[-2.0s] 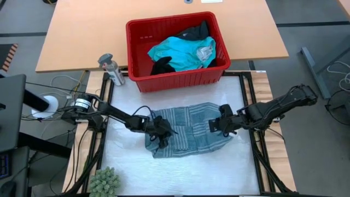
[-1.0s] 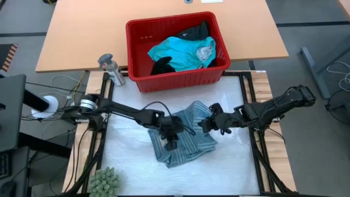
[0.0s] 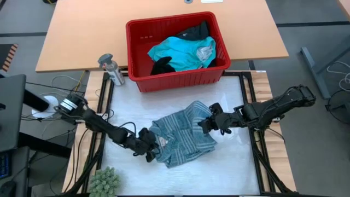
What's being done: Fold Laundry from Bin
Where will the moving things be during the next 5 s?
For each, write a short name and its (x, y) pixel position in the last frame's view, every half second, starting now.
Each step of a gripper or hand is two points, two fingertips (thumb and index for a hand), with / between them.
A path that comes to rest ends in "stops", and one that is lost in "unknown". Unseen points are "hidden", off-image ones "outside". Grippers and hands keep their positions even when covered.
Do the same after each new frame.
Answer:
left gripper: (158, 149)/(160, 145) (165, 146)/(166, 143) (170, 137)/(170, 136) (167, 134)/(168, 133) (165, 131)/(166, 130) (162, 128)/(163, 127) (161, 127)/(162, 126) (161, 127)/(162, 126) (163, 133)/(164, 131) (166, 141)/(167, 139) (165, 142)/(166, 137)
right gripper: (199, 125)/(198, 124) (199, 125)/(198, 124) (197, 125)/(196, 124) (190, 130)/(190, 129) (184, 135)/(183, 134) (178, 141)/(177, 139) (174, 142)/(173, 140) (171, 145)/(170, 143) (175, 143)/(174, 139) (183, 138)/(182, 135) (184, 140)/(183, 137)

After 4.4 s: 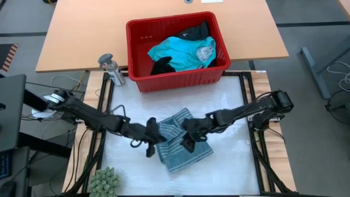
left gripper: (166, 141)/(167, 139) (165, 142)/(166, 138) (164, 143)/(165, 136) (164, 140)/(166, 133) (164, 135)/(166, 131) (162, 133)/(163, 131) (160, 131)/(162, 129) (159, 127)/(160, 126) (160, 124)/(161, 122) (158, 118)/(158, 116) (155, 114)/(155, 112)
right gripper: (183, 138)/(182, 134) (184, 140)/(182, 136) (185, 142)/(183, 139) (183, 142)/(182, 139) (171, 156)/(170, 154) (165, 160)/(164, 158) (169, 151)/(168, 150) (177, 144)/(176, 143) (182, 139)/(181, 137) (197, 101)/(196, 99) (209, 69)/(208, 66)

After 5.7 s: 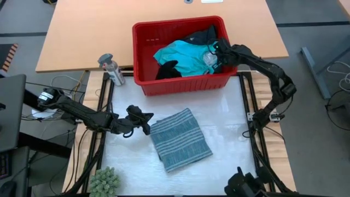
blue striped towel: (180, 140) (180, 140) (180, 140) (180, 140) (175, 142) (160, 147) (142, 154) (139, 155) stops
left gripper: (153, 115)/(154, 113) (142, 109)/(142, 107) (144, 91)/(144, 89) (152, 93)/(152, 92) (149, 107)/(149, 105) (140, 112)/(140, 110) (137, 111)/(137, 109) (139, 113)/(139, 111) (143, 115)/(143, 114) (144, 129)/(144, 127) (143, 150)/(144, 148)
right gripper: (217, 67)/(215, 65) (218, 70)/(217, 68) (220, 79)/(219, 77) (207, 109)/(206, 107) (187, 140)/(186, 138) (170, 144)/(169, 142) (154, 143)/(153, 140) (152, 146)/(152, 144) (154, 150)/(154, 148) (172, 140)/(171, 138) (200, 120)/(199, 118)

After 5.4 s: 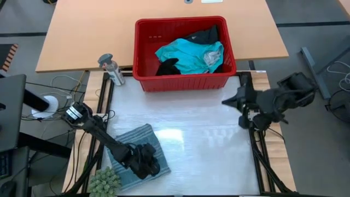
left gripper: (143, 166)/(144, 165) (160, 136)/(160, 131) (176, 105)/(176, 97) (171, 76)/(173, 68) (163, 61)/(167, 52) (175, 62)/(175, 53) (187, 63)/(183, 55) (189, 61)/(182, 53) (177, 58)/(170, 51) (171, 60)/(167, 54) (169, 56)/(168, 54)
right gripper: (222, 103)/(221, 102) (224, 86)/(222, 83) (226, 69)/(223, 63) (220, 59)/(215, 52) (217, 53)/(211, 46) (223, 49)/(217, 41) (230, 45)/(224, 36) (232, 44)/(226, 36) (227, 48)/(222, 40) stops
hand on the left: outside outside outside outside outside outside outside (191, 173)/(180, 161) (177, 164)/(165, 152) (168, 163)/(158, 151) (166, 163)/(157, 154)
hand on the right: outside outside outside outside (240, 165)/(248, 150) (255, 174)/(264, 159) (270, 184)/(281, 169) (272, 188)/(284, 173) (260, 187)/(271, 169) (256, 186)/(267, 167) (256, 186)/(267, 167)

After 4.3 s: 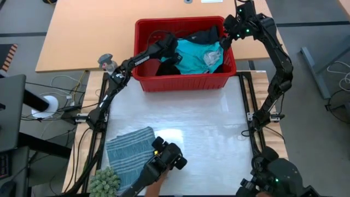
turquoise shorts: (192, 56) (192, 56) (192, 56) (189, 53) (177, 49) (166, 79) (179, 112) (191, 83) (179, 140) (191, 140) (192, 136)
left gripper: (173, 60)/(166, 53) (169, 59)/(167, 57) (170, 52)/(168, 50) (171, 41)/(170, 39) (172, 24)/(172, 22) (164, 48)/(163, 46) (179, 66)/(178, 64) (186, 76)/(186, 74) (184, 105)/(184, 102) (190, 99)/(189, 97) (182, 109)/(182, 104)
right gripper: (225, 48)/(220, 41) (225, 48)/(220, 41) (225, 48)/(220, 41) (225, 47)/(220, 40) (224, 44)/(219, 35) (222, 49)/(217, 38) (230, 74)/(228, 63) (240, 113)/(236, 103) (225, 143)/(224, 131) (219, 158)/(220, 144) (213, 165)/(213, 153)
hand on the right: (256, 186)/(267, 167) (256, 186)/(266, 167) (256, 186)/(267, 167) (257, 186)/(268, 166) (259, 187)/(270, 167) (265, 184)/(274, 176) outside outside outside outside outside

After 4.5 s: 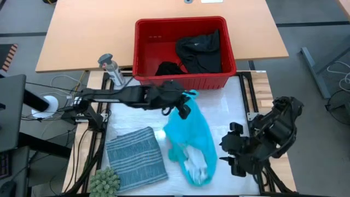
turquoise shorts: (191, 140) (192, 136) (193, 133) (195, 130) (195, 130) (196, 130) (195, 130) (195, 130) (188, 131) (186, 129) (187, 112)
left gripper: (190, 99)/(189, 97) (182, 109)/(182, 104) (174, 118)/(175, 110) (166, 128)/(168, 117) (170, 130)/(172, 121) (172, 129)/(174, 123) (171, 120)/(172, 118) (174, 117)/(174, 115) (170, 111)/(171, 109) (155, 101)/(156, 99) (146, 82)/(147, 79)
right gripper: (219, 158)/(220, 144) (213, 165)/(213, 153) (208, 172)/(206, 162) (202, 178)/(199, 170) (199, 177)/(197, 172) (196, 176)/(195, 173) (196, 176)/(195, 173) (196, 176)/(195, 173) (202, 167)/(202, 165) (218, 138)/(218, 136) (230, 104)/(230, 102)

